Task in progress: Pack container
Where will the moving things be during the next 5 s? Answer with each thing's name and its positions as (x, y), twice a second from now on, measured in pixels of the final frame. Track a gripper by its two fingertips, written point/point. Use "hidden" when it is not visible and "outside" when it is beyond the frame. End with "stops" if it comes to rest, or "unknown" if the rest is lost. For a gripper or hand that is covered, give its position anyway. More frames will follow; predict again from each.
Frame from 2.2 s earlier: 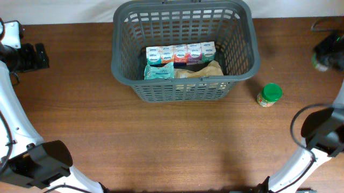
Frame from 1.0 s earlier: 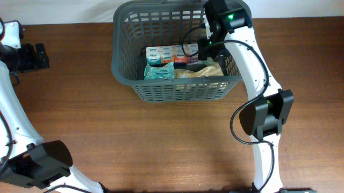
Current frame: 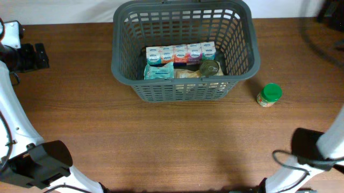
jar with green lid: (269, 95) (269, 95) (269, 95) (269, 95) (269, 95) (269, 95) (269, 95) (269, 95) (268, 95) (278, 85) hidden
robot's right gripper: (331, 5)/outside (289, 62)/(312, 76) (261, 80)/(283, 90) (258, 86)/(280, 96) (258, 89)/(278, 99) (258, 90)/(276, 99) (258, 91)/(276, 100) (259, 92)/(275, 101) (260, 93)/(273, 100) (271, 82)/(285, 89) (273, 19)/(296, 20)

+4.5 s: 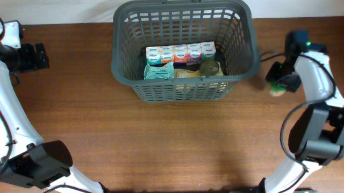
jar with green lid: (278, 85) hidden hidden (182, 68) (175, 65) stops
robot's right gripper: (271, 82)/(285, 89) (273, 19)/(296, 20) (192, 49)/(207, 44) (178, 67)/(195, 59) (235, 6)/outside (319, 17)/outside (312, 28)/outside (316, 26)/outside outside (263, 118)/(294, 122) (247, 128)/(274, 130)

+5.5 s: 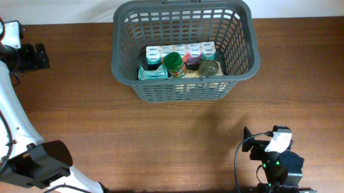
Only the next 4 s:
robot's left gripper: (15, 66)/(49, 60) (31, 71)/(65, 67) (68, 105)/(105, 110) (85, 113)/(120, 120) (93, 115)/(125, 121) (98, 117)/(128, 123) stops

